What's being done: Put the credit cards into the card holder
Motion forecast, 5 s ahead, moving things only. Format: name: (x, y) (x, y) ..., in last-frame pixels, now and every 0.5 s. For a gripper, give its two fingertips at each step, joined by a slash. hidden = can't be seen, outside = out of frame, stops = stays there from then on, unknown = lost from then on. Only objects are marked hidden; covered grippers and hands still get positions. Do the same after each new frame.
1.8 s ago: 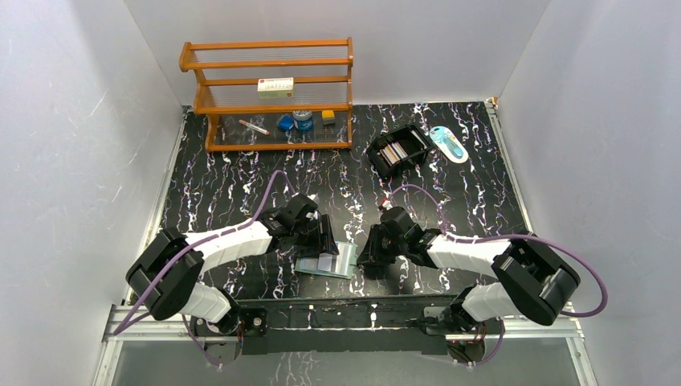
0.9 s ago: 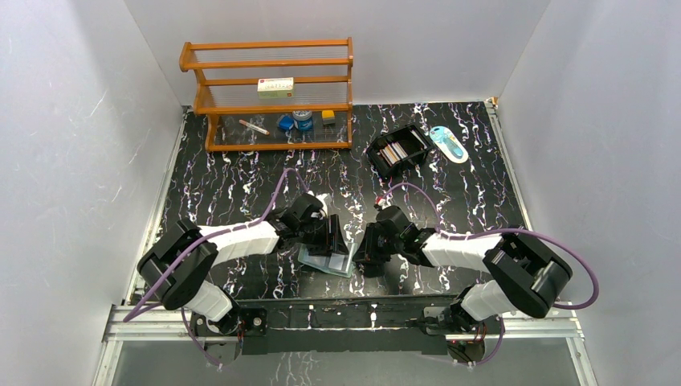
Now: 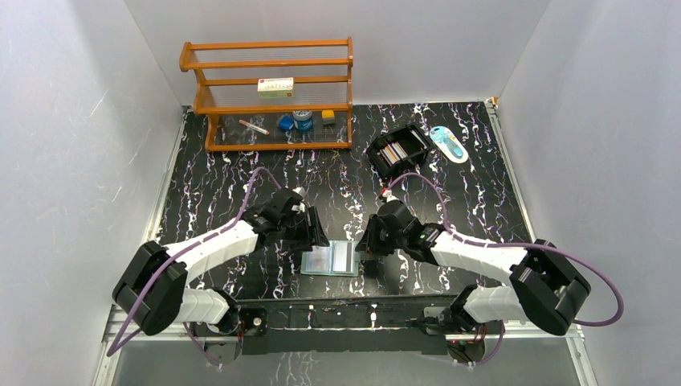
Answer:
robot's left gripper: (312, 249)/(328, 244) (308, 252)/(325, 247) (307, 252)/(324, 247) (311, 251)/(327, 247) (321, 251)/(336, 244) (331, 249)/(345, 242) (342, 252)/(356, 247) (315, 229)/(343, 228) (277, 217)/(309, 222) (267, 216)/(301, 222) (265, 215)/(298, 221)
robot's right gripper: (357, 248)/(361, 249) (354, 249)/(358, 250) (353, 249)/(357, 250) (352, 249)/(356, 250) (350, 249)/(355, 250) (366, 240)/(371, 240) (375, 233)/(382, 233) (378, 188)/(391, 187) (410, 145)/(424, 143) (404, 137)/(415, 132) (406, 138)/(415, 132)

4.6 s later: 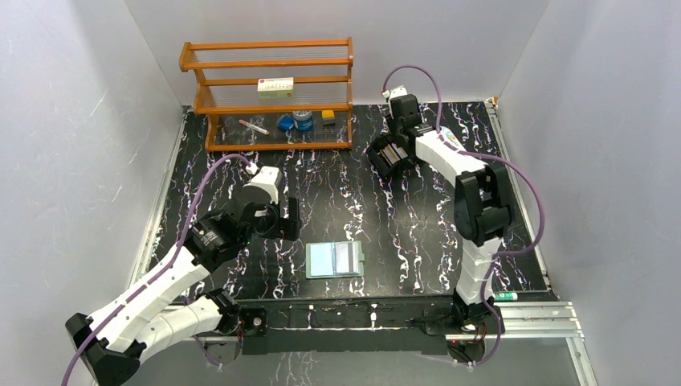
robot's right gripper: (405, 137)/(416, 133) (406, 137)/(415, 132) (412, 139)/(421, 133) (414, 143)/(420, 138) (419, 139)/(420, 139) (419, 139)/(419, 139) (420, 139)/(420, 139) (419, 127)/(419, 127) (417, 124)/(417, 124) (427, 129)/(427, 129) (421, 124)/(421, 124)

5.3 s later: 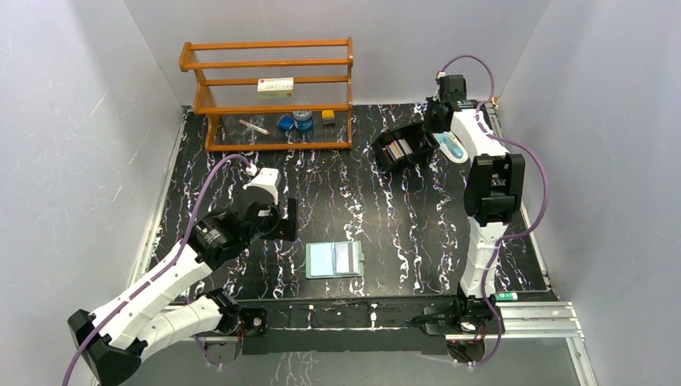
robot's right gripper: (425, 130)/(425, 130) (422, 135)/(424, 136) (424, 133)/(426, 133) (421, 136)/(426, 137) (413, 139)/(422, 137) (411, 140)/(427, 133) (419, 140)/(428, 136) (414, 140)/(418, 139) (401, 145)/(412, 142) (401, 153)/(413, 150) (396, 171)/(408, 168)

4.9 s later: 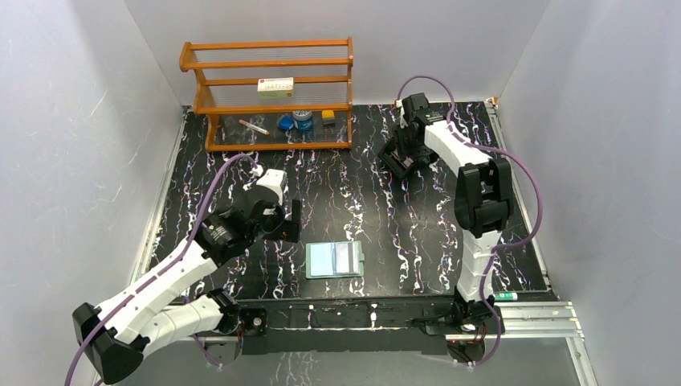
robot's right gripper: (401, 161)/(413, 158) (396, 182)/(408, 179) (400, 144)/(414, 138) (411, 152)/(424, 145) (414, 150)/(426, 143) (411, 153)/(423, 145) (410, 150)/(418, 145) (412, 146)/(414, 144) (414, 148)/(414, 148) (416, 144)/(416, 144) (404, 150)/(419, 144)

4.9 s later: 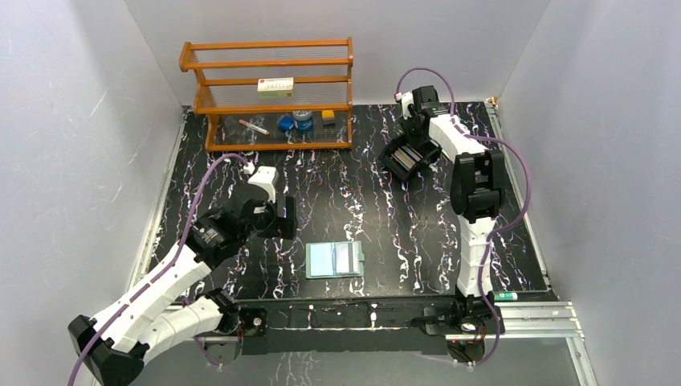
black credit card: hidden hidden hidden hidden hidden hidden (367, 191) (352, 216) (340, 246) (340, 254) (341, 253)
robot's left gripper: (263, 217)/(297, 221) (263, 216)/(297, 220) (264, 216)/(297, 221) (264, 215)/(297, 220) (264, 216)/(297, 220) (267, 222)/(299, 222) (288, 228)/(312, 225) (310, 236)/(325, 232) (312, 251)/(313, 251) (307, 266)/(309, 266) (308, 265)/(309, 265)
robot's right gripper: (410, 146)/(415, 144) (403, 152)/(420, 145) (408, 147)/(413, 145) (411, 146)/(412, 145) (415, 142)/(415, 142) (403, 130)/(403, 130) (370, 180)/(370, 180) (354, 215)/(354, 215) (343, 235)/(343, 235) (341, 248)/(341, 248) (344, 244)/(344, 244)

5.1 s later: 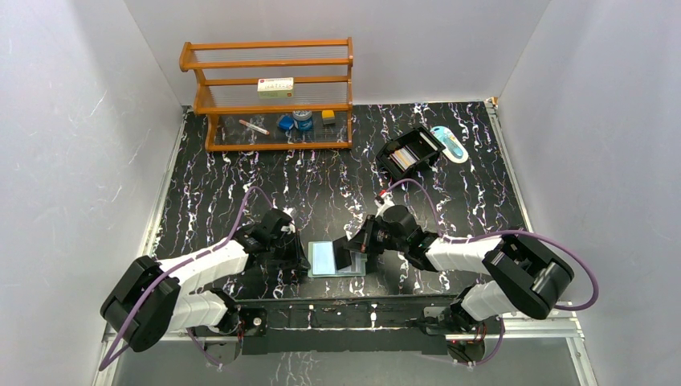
robot's right gripper: (345, 245)/(345, 245) (347, 247)/(347, 247) (343, 249)/(343, 249) (343, 251)/(343, 251) (340, 250)/(340, 250) (344, 248)/(344, 248) (340, 246)/(340, 246) (339, 245)/(344, 246) (336, 245)/(343, 247) (329, 251)/(336, 252) (329, 248)/(339, 248)

